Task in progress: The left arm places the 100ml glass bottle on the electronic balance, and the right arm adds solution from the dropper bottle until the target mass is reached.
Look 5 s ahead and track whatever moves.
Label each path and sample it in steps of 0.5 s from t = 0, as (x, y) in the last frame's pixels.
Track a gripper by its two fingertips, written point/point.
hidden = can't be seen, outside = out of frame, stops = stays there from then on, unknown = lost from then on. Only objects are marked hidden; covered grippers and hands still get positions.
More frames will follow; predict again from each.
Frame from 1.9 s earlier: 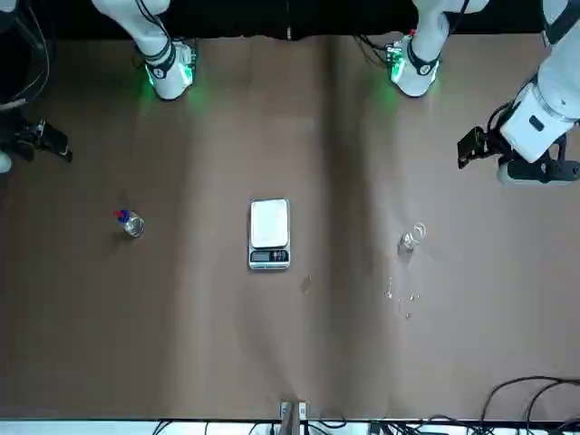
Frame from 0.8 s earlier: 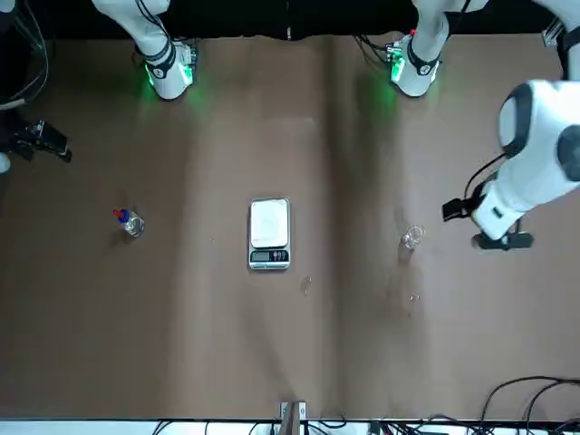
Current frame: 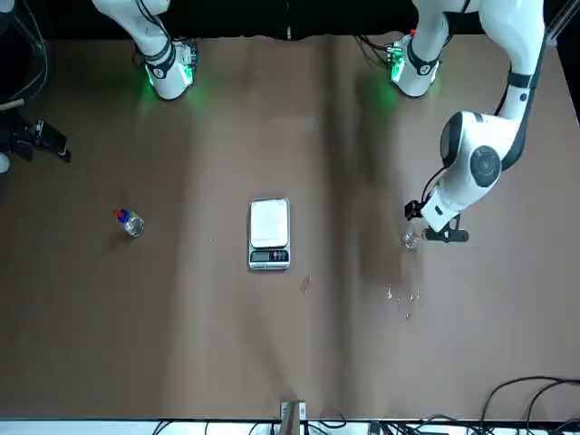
clear glass bottle: (412, 237) (412, 237) (412, 239) (413, 242) (404, 244) (366, 236) (330, 229) (295, 222) (278, 225) (271, 227) (271, 227)
left gripper: (69, 162)/(71, 155) (69, 162)/(71, 155) (69, 162)/(71, 155) (69, 162)/(71, 155) (66, 164)/(69, 157) (61, 171)/(63, 164) (56, 177)/(58, 169) (54, 176)/(56, 169) (63, 190)/(66, 183) (85, 198)/(87, 191) (103, 204)/(105, 196)
right gripper: (409, 223)/(406, 211) (410, 233)/(405, 220) (410, 239)/(406, 227) (411, 244)/(407, 233) (402, 244)/(398, 235) (364, 236)/(359, 227) (327, 228)/(322, 219) (295, 224)/(289, 216) (278, 225)/(273, 218) (271, 227)/(265, 219) (270, 227)/(263, 220)

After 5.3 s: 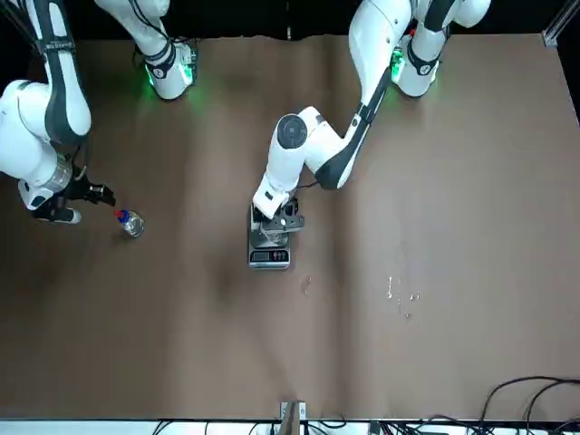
left gripper: (113, 207)/(115, 199) (118, 212)/(121, 206) (121, 217)/(124, 210) (120, 216)/(123, 210) stops
right gripper: (269, 227)/(262, 220) (274, 230)/(265, 219) (320, 237)/(313, 225) (388, 216)/(383, 202) (455, 194)/(453, 180) (482, 186)/(481, 171) (483, 186)/(482, 171) (487, 185)/(486, 171) stops

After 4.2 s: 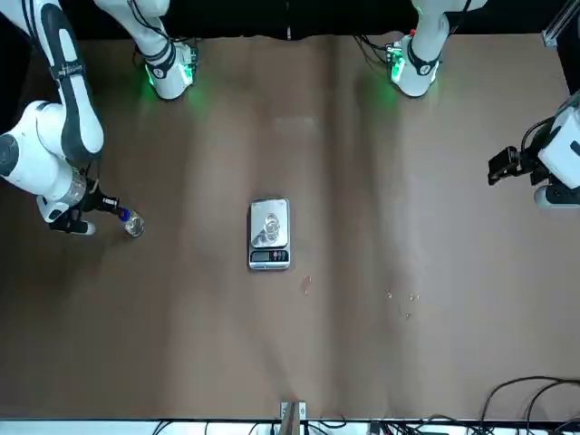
dropper with red bulb: (124, 216) (123, 216) (121, 217) (119, 216) (115, 212) (110, 206) (107, 204) (104, 201) (109, 201) (117, 197) (140, 192)
left gripper: (120, 216)/(122, 210) (118, 216)/(121, 211) (116, 217)/(119, 212) (114, 216)/(116, 211) (110, 213)/(112, 208) (103, 205)/(106, 199) (101, 203)/(104, 197) (97, 200)/(100, 195) (102, 200)/(105, 194) (110, 196)/(112, 190) (131, 190)/(134, 185)

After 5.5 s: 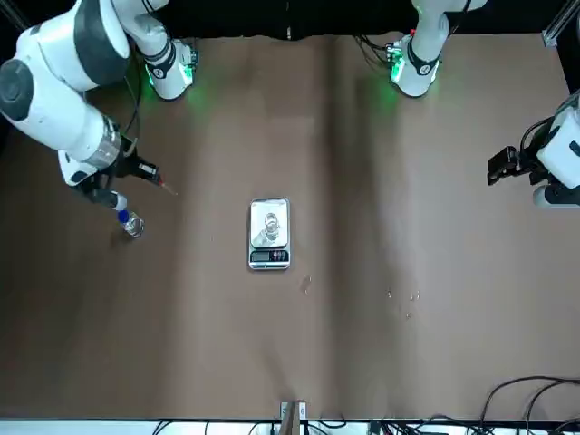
dropper with red bulb: (165, 186) (183, 185) (207, 188) (232, 193) (247, 200) (258, 205) (263, 209) (265, 213) stops
left gripper: (158, 184)/(161, 179) (176, 183)/(180, 177) (200, 185)/(204, 180) (225, 190)/(230, 185) (240, 196)/(245, 192) (252, 201)/(257, 198) (257, 206)/(263, 203) (260, 211)/(266, 208) stops

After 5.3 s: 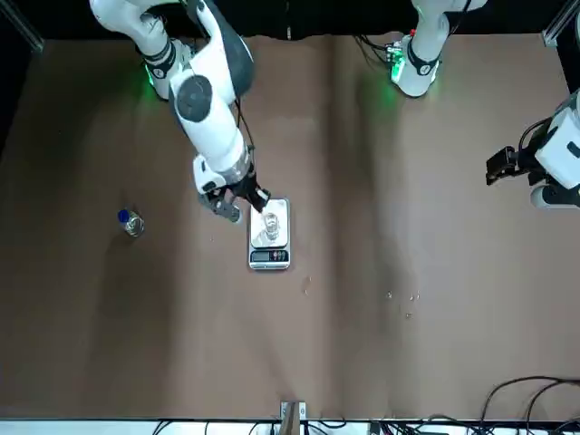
dropper with red bulb: (263, 214) (225, 218) (170, 216) (113, 214) (108, 216) (109, 214) (111, 204) (109, 207) (109, 210) stops
left gripper: (258, 211)/(264, 208) (219, 215)/(224, 211) (162, 213)/(167, 209) (104, 211)/(108, 206) (100, 215)/(104, 210) (102, 212)/(105, 207) (102, 203)/(106, 198) (102, 206)/(106, 200) (102, 208)/(106, 202) stops
right gripper: (488, 185)/(487, 170) (493, 186)/(492, 171) (495, 185)/(494, 170) (496, 183)/(496, 169) (501, 181)/(499, 167) (504, 182)/(502, 167) (507, 173)/(505, 159) (503, 176)/(501, 161) stops

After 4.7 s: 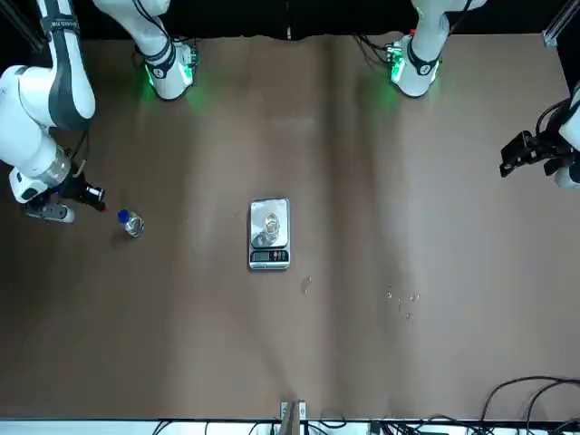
dropper with red bulb: (108, 212) (108, 212) (106, 209) (107, 209) (109, 208) (113, 203) (113, 204) (112, 206) (114, 209) (118, 213) (123, 215)
left gripper: (101, 211)/(105, 206) (101, 211)/(105, 205) (100, 208)/(103, 203) (101, 207)/(104, 202) (101, 206)/(105, 200) (107, 201)/(110, 196) (107, 202)/(111, 196) (106, 204)/(110, 199) (106, 207)/(110, 202) (110, 211)/(114, 205) (114, 214)/(118, 206)

